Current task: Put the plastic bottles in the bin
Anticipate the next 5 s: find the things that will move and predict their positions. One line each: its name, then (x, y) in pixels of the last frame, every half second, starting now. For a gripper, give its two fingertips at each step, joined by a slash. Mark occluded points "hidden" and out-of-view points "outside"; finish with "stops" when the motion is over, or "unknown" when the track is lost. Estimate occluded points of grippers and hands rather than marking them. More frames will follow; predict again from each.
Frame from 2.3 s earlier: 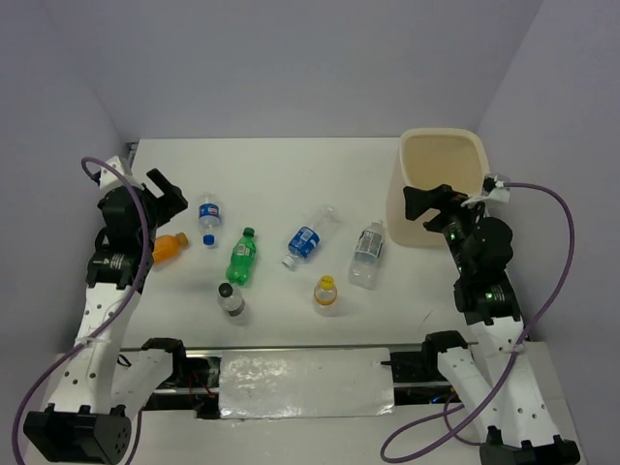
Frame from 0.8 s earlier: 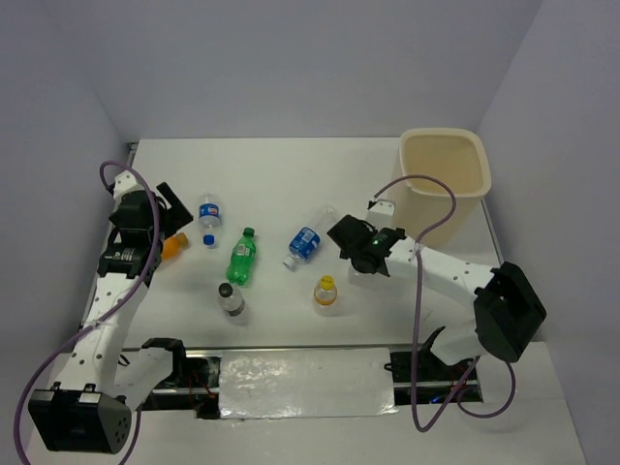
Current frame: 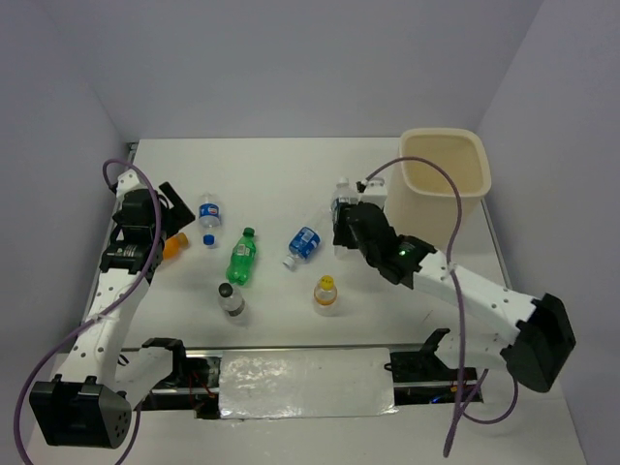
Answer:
small bottle with yellow cap: (325, 294) (325, 294) (325, 294) (325, 294) (325, 294) (325, 294) hidden hidden hidden (420, 183) (420, 183)
robot's right gripper: (337, 226)/(358, 225) (426, 132)/(454, 141) (421, 152)/(457, 159) (335, 193)/(368, 172) (299, 290)/(323, 265) (314, 295)/(332, 281) (335, 205)/(358, 200) (445, 135)/(474, 147) (423, 139)/(462, 148) (317, 179)/(354, 178) (300, 226)/(329, 236)

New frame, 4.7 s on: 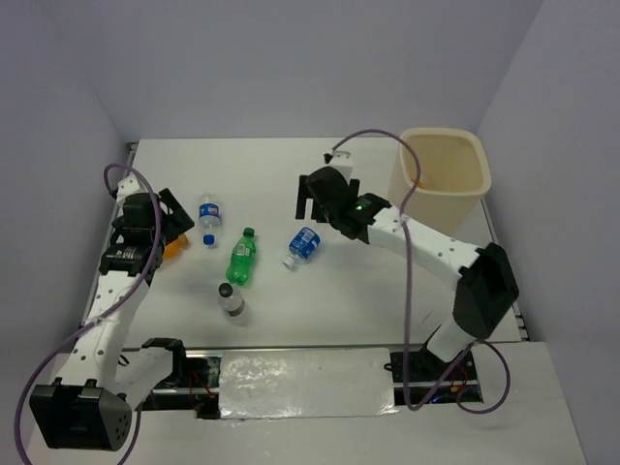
large clear bottle with blue label: (312, 236) (311, 237) (315, 204) (437, 115) (440, 176) hidden hidden hidden hidden hidden hidden
green soda bottle: (242, 258) (242, 258) (242, 258) (242, 258) (242, 258) (242, 258) (242, 258) (243, 257) (256, 252) (309, 192) (395, 157)
robot's left gripper: (154, 233)/(183, 215) (153, 234)/(182, 216) (155, 234)/(184, 216) (155, 234)/(184, 216) (160, 236)/(189, 219) (166, 235)/(194, 218) (166, 240)/(193, 221) (168, 249)/(194, 229) (170, 248)/(196, 228) (173, 247)/(198, 228) (175, 245)/(201, 226)
robot's right gripper: (303, 206)/(336, 208) (299, 227)/(326, 238) (305, 202)/(324, 204) (422, 93)/(448, 99) (449, 123)/(486, 135) (357, 143)/(395, 133) (254, 230)/(285, 222) (234, 248)/(262, 249) (238, 247)/(255, 251) (278, 192)/(295, 193) (443, 119)/(468, 131)

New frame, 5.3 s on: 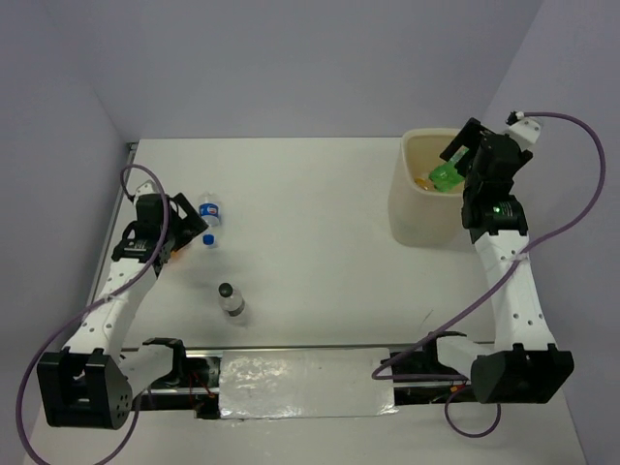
small bottle with blue cap and label: (209, 218) (209, 218) (215, 215) (239, 212) (274, 211) (310, 206) (399, 165) (455, 162) (449, 182) hidden hidden
robot's left gripper: (177, 240)/(203, 221) (185, 226)/(211, 211) (204, 228)/(226, 218) (220, 209)/(234, 205) (282, 220)/(294, 230) (282, 220)/(304, 243) (239, 214)/(272, 218) (224, 236)/(258, 234) (215, 257)/(249, 254) (211, 288)/(243, 284) (228, 294)/(250, 293)
robot's right gripper: (457, 141)/(490, 160) (406, 147)/(443, 152) (368, 164)/(403, 159) (340, 185)/(370, 178) (296, 192)/(319, 185) (290, 199)/(306, 197) (429, 119)/(456, 128) (445, 129)/(480, 143) (407, 127)/(445, 131) (372, 152)/(408, 152) (359, 197)/(391, 197)

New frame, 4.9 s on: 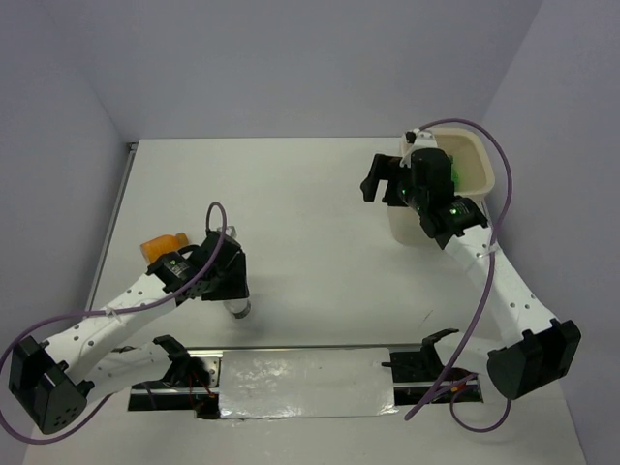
small clear bottle with black cap: (234, 299) (271, 278) (296, 261) (314, 237) (360, 163) hidden (437, 181) hidden hidden hidden hidden
orange juice bottle: (163, 248) (163, 248) (163, 248) (163, 248) (166, 248) (166, 248) (166, 248) (168, 248) (182, 250) (195, 269) (207, 286)
robot's left gripper: (225, 295)/(248, 293) (266, 259)/(285, 263) (296, 257)/(309, 266) (282, 227)/(307, 238) (173, 214)/(200, 194) (130, 256)/(149, 228) (137, 273)/(150, 243) (143, 262)/(152, 233) (160, 254)/(163, 244) (172, 239)/(176, 233) (165, 240)/(185, 216)
robot's right gripper: (362, 185)/(395, 187) (317, 269)/(329, 237) (301, 289)/(300, 253) (299, 255)/(304, 235) (385, 123)/(409, 121) (424, 138)/(459, 147) (397, 152)/(434, 147) (369, 168)/(403, 156) (366, 184)/(398, 173) (359, 193)/(390, 181) (353, 198)/(382, 184)

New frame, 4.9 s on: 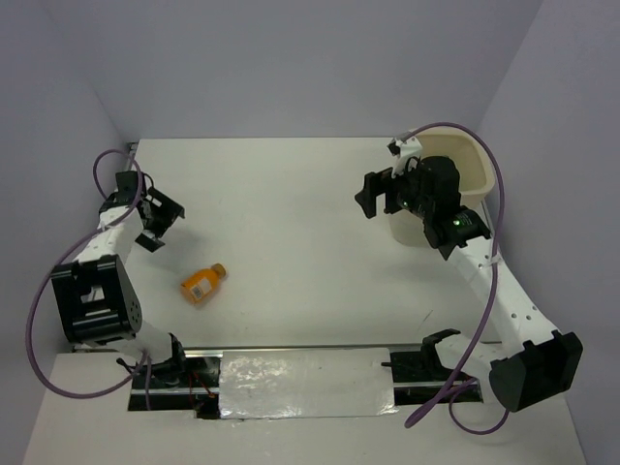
orange juice bottle: (202, 284) (219, 292) (233, 294) (245, 281) (274, 216) (277, 208) (281, 208) (335, 177) (409, 139) (437, 168) (441, 180)
robot's left gripper: (164, 242)/(182, 217) (199, 279)/(227, 263) (217, 294)/(247, 287) (230, 284)/(254, 280) (268, 211)/(288, 204) (270, 206)/(290, 196) (273, 208)/(293, 197) (252, 199)/(278, 184) (179, 211)/(204, 190) (159, 230)/(184, 207) (159, 231)/(184, 207)
robot's right gripper: (356, 196)/(386, 182) (345, 205)/(372, 189) (345, 213)/(371, 196) (339, 222)/(364, 202) (289, 239)/(309, 216) (274, 228)/(295, 208) (272, 220)/(290, 206) (294, 210)/(314, 202) (398, 141)/(425, 144) (420, 155)/(455, 164) (421, 171)/(457, 179)

